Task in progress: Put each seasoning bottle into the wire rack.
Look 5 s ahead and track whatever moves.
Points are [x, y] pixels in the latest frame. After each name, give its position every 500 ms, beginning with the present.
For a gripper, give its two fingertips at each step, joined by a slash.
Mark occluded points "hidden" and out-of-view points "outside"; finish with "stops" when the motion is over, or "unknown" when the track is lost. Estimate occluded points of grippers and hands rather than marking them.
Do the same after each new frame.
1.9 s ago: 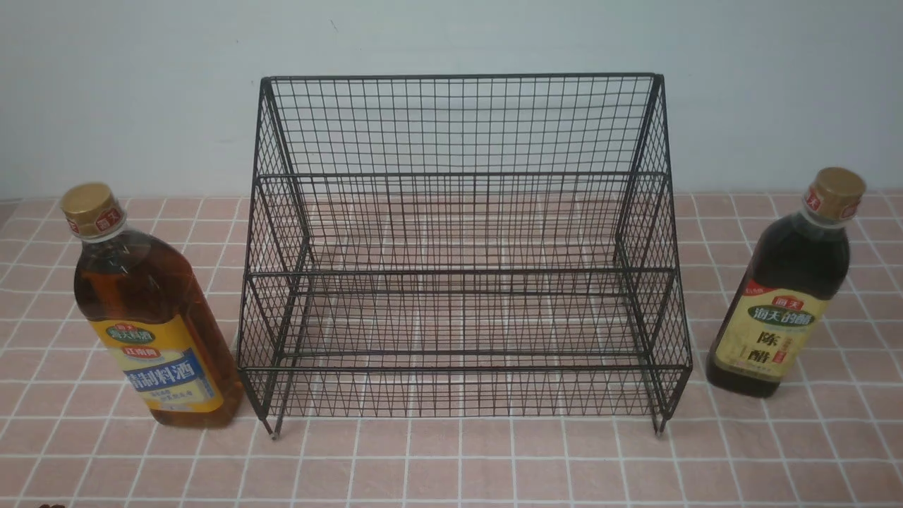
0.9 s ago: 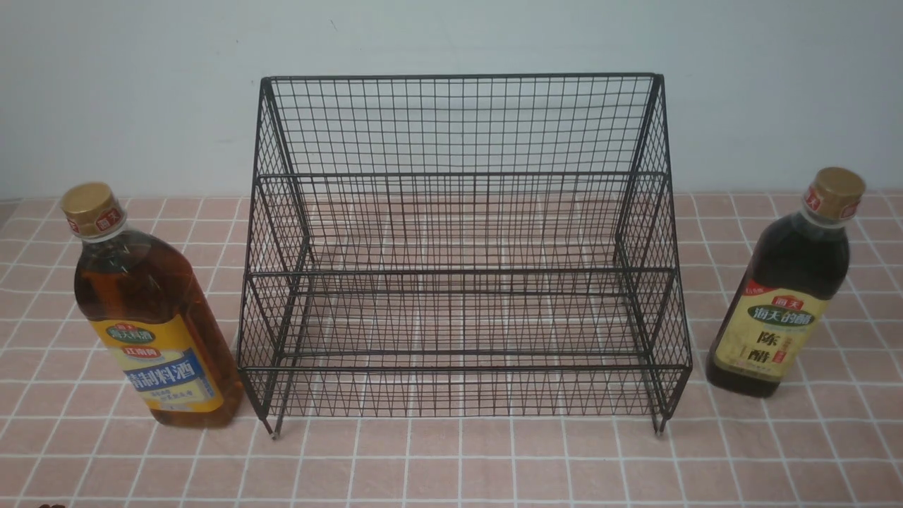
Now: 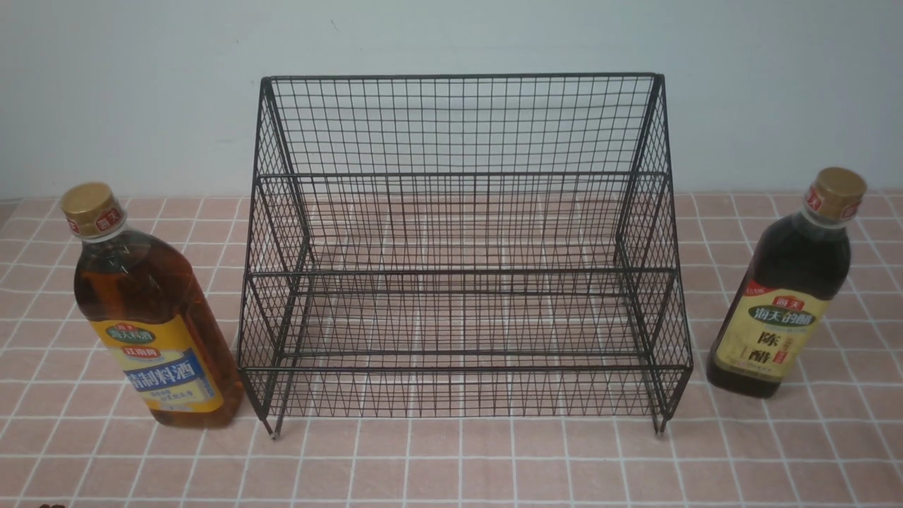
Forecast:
dark vinegar bottle: [783, 291] [783, 291] [783, 291] [783, 291] [792, 273] [816, 197] [752, 164] [689, 131] [638, 128] [607, 168] [600, 186]
right gripper: outside outside outside [799, 163]/[885, 144] [797, 174]/[866, 163] [827, 84]/[890, 76] [762, 52]/[823, 47] [698, 19]/[757, 18] [641, 12]/[701, 8] [595, 42]/[660, 30] [612, 38]/[678, 20]

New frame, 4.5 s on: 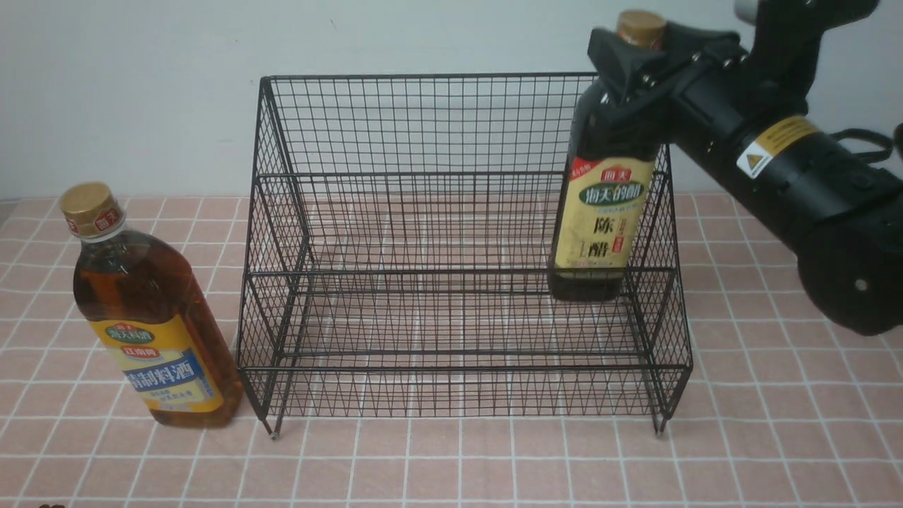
dark vinegar bottle: [607, 168] [600, 186] [593, 205] [586, 223] [584, 226] [584, 224] [586, 223] [590, 221] stops
right gripper: [595, 42]/[660, 30] [612, 38]/[678, 20] [629, 33]/[695, 10] [646, 28]/[713, 0] [697, 190]/[689, 123] [608, 271]/[615, 234] [571, 274]/[588, 237] [591, 276]/[607, 241] [699, 211]/[708, 180] outside outside

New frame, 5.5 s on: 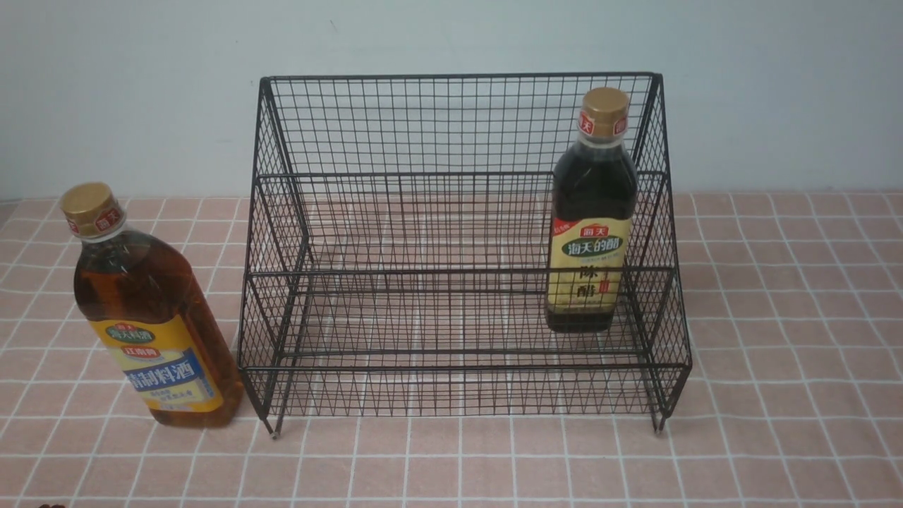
amber cooking wine bottle: [152, 316] [152, 316] [152, 316] [152, 316] [152, 316] [152, 316] [152, 316] [152, 316] [152, 316] [152, 314] [157, 227]
left gripper: outside outside outside outside outside outside outside [3, 93]/[92, 120] [38, 150]/[128, 157] [67, 191]/[151, 184] outside

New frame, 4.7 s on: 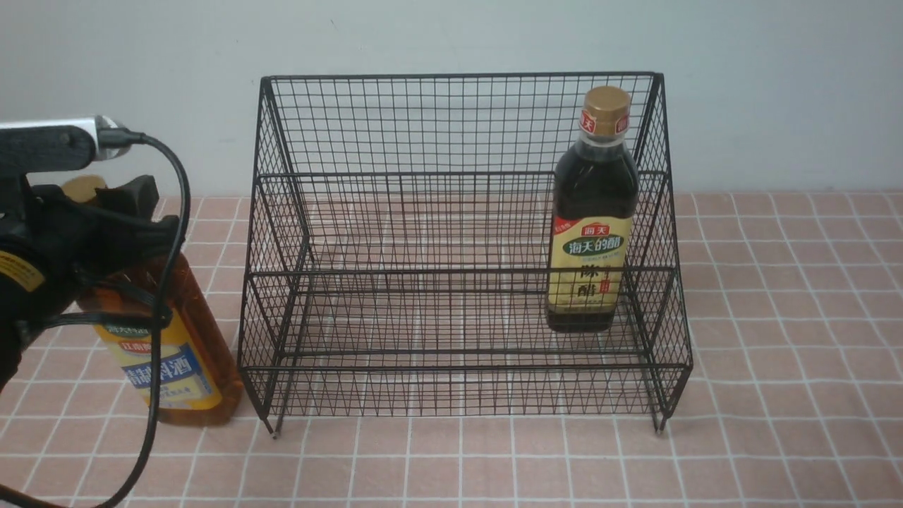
amber cooking wine bottle: [151, 312] [162, 170] [172, 28] [236, 38] [300, 49] [326, 109] [340, 155] [350, 161] [360, 167] stops
left gripper: [71, 193]/[150, 185] outside outside outside outside outside [319, 23]/[364, 31] outside outside outside [0, 346]/[13, 349]

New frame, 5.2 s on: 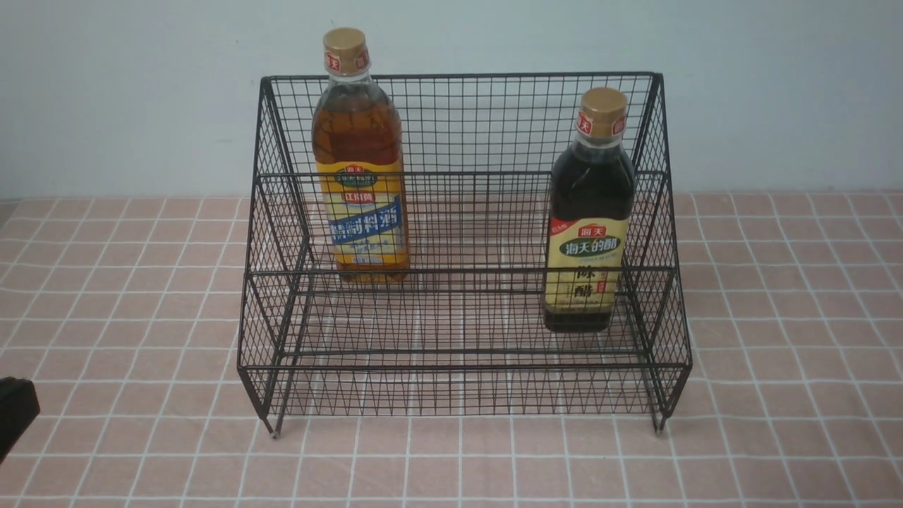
left gripper: [0, 384]/[27, 388] [0, 395]/[6, 398] outside outside outside outside outside outside outside outside outside

